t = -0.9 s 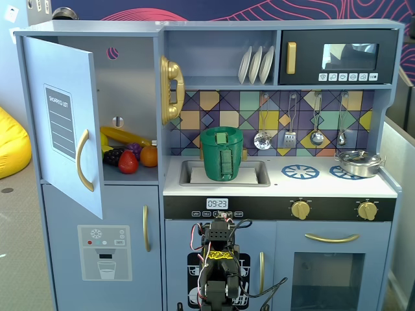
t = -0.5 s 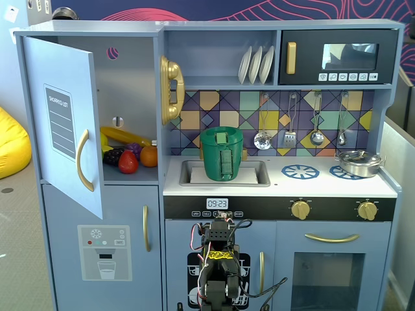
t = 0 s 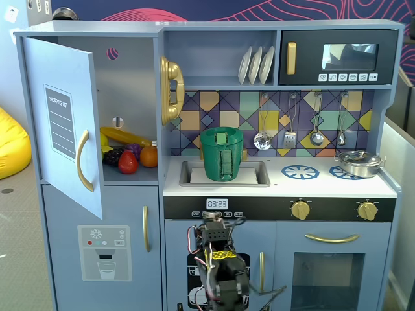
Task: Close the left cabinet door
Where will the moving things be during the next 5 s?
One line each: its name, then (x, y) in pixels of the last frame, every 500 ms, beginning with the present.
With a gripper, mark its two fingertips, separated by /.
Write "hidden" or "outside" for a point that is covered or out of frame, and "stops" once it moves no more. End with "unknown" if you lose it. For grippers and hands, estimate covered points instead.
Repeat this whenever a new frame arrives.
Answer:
blue cabinet door with shopping list: (64, 122) (64, 122) (65, 121) (67, 121) (69, 121) (78, 116) (88, 112) (92, 110) stops
black robot gripper: (204, 244)/(209, 242) (112, 255)/(115, 253) (91, 243)/(94, 238) (70, 230)/(74, 224) (50, 218)/(54, 209) (80, 194)/(85, 188) (110, 171)/(117, 167) (122, 168)/(130, 164) (136, 180)/(143, 176) (196, 202)/(203, 200) (218, 233)/(225, 233)

